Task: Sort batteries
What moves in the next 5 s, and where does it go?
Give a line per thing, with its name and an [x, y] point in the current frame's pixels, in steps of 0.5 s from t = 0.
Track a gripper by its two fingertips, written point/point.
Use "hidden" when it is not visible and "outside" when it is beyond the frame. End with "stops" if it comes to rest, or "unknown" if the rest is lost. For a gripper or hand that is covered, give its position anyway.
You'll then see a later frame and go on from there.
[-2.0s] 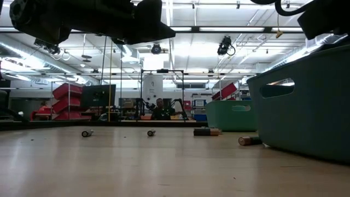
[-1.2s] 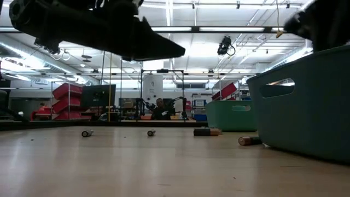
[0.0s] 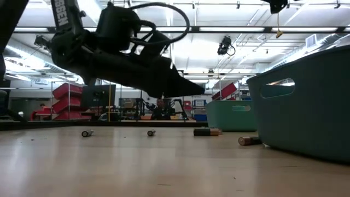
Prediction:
black and copper battery: [206, 132] [206, 132] [206, 132] [206, 132] [206, 132] [202, 125] hidden hidden hidden hidden hidden
robot's left gripper: [199, 92]/[204, 93] [201, 119]/[204, 120] [197, 130]/[200, 132] [195, 134]/[198, 137] [195, 135]/[196, 137] [199, 128]/[199, 128] [207, 109]/[207, 109] [209, 93]/[210, 93] [209, 64]/[210, 64] [205, 69]/[206, 69] [197, 71]/[198, 70]
robot's right gripper: outside outside outside outside outside [248, 1]/[245, 7] [243, 13]/[243, 17] [239, 24]/[240, 26] [303, 65]/[303, 65] outside outside

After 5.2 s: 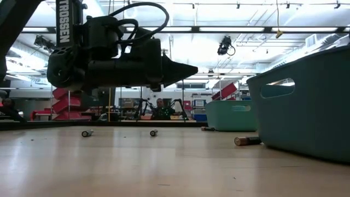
robot's left gripper: [197, 70]/[198, 70] [197, 70]/[198, 70] [197, 70]/[198, 70] [197, 70]/[198, 70] [197, 71]/[198, 70] [196, 72]/[197, 71] [200, 66]/[200, 65] [225, 10]/[225, 9] outside outside outside
robot's right gripper: outside outside outside outside outside outside outside [286, 9]/[286, 10] outside outside outside

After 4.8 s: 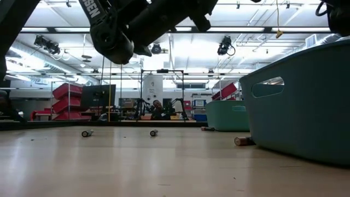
black and copper battery: hidden hidden hidden hidden hidden hidden hidden [249, 27] [247, 38] [264, 41] [283, 39]
robot's left gripper: outside outside outside outside outside outside outside [237, 33]/[238, 31] [234, 41]/[235, 39] [256, 26]/[257, 24] [266, 44]/[268, 42]

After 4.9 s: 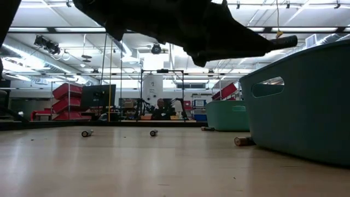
robot's left gripper: [265, 48]/[267, 46] [268, 42]/[271, 38] [269, 32]/[275, 26] [205, 20]/[208, 17] [141, 56]/[144, 60] [134, 26]/[137, 28] [144, 60]/[146, 57] [144, 102]/[147, 103] [148, 117]/[152, 119] [150, 123]/[155, 124] [146, 129]/[154, 131]
robot's right gripper: outside outside outside outside outside outside outside/[213, 4] [232, 30]/[236, 30] [234, 37]/[239, 37] stops

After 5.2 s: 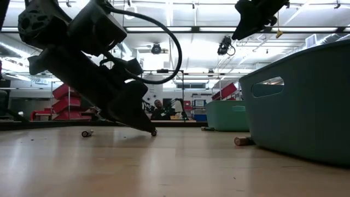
robot's left gripper: [145, 129]/[153, 131] [144, 133]/[152, 135] [144, 132]/[153, 132] [144, 136]/[152, 137] [145, 136]/[149, 137] [145, 136]/[146, 137] [143, 138]/[151, 139] [149, 132]/[161, 127] [142, 137]/[155, 135] [144, 134]/[153, 139] [144, 137]/[148, 138]

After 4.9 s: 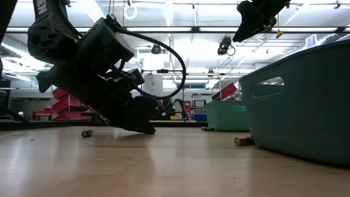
small battery: [151, 131] [151, 131] [154, 128] [164, 106] [174, 78] hidden [208, 1] [207, 2] [207, 2] hidden hidden
robot's left gripper: [143, 136]/[149, 138] [140, 139]/[140, 139] [148, 134]/[148, 134] [155, 119]/[156, 119] [189, 45]/[190, 44] [202, 11]/[202, 11] [202, 6]/[202, 6] [203, 5]/[203, 5] [202, 6]/[204, 5] [198, 23]/[204, 19] [168, 37]/[177, 35]
robot's right gripper: [235, 41]/[239, 41] [235, 41]/[239, 41] [236, 42]/[240, 42] [235, 54]/[238, 54] [217, 29]/[213, 33] outside outside outside outside outside [245, 7]/[243, 9]

